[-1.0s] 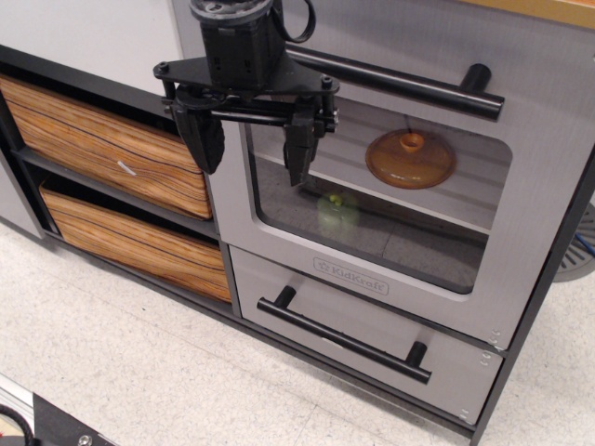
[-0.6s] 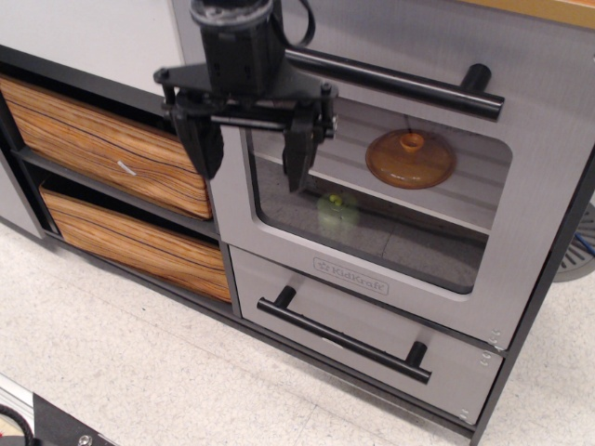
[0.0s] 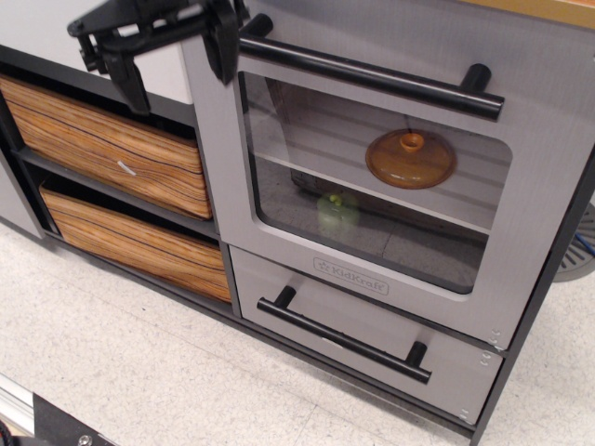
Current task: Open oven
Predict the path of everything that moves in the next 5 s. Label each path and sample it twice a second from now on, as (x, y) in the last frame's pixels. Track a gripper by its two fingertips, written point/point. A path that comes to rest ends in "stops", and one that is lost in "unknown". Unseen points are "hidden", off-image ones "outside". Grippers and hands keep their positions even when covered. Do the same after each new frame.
gray oven door with window and black handle: (374, 149) (374, 149) (374, 149) (370, 152) (355, 164) (351, 169) (351, 169) (349, 170) (349, 172) (338, 185) (327, 199)
black robot gripper: (142, 113)/(226, 85) (132, 72)/(200, 31) (157, 76)/(214, 27) (175, 104)/(225, 44) (146, 137)/(207, 79) (114, 167)/(192, 132) (82, 226)/(177, 213) (49, 221)/(131, 189) (13, 175)/(79, 131) (25, 176)/(98, 147) (38, 178)/(118, 163)

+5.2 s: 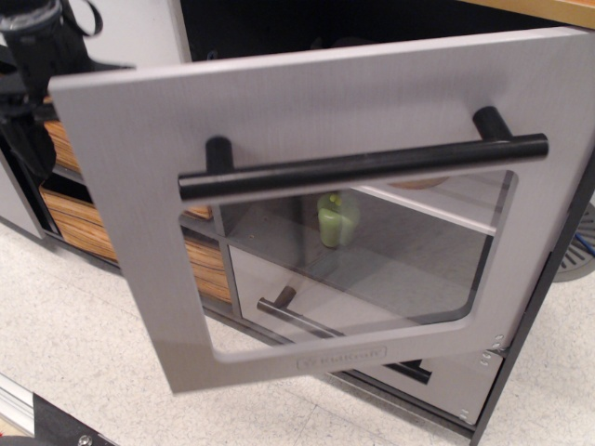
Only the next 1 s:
gray oven door with window and black handle: (323, 204) (325, 256) (346, 304)
black robot gripper: (43, 178)/(125, 169) (140, 216)/(224, 203) (232, 249)/(314, 247)

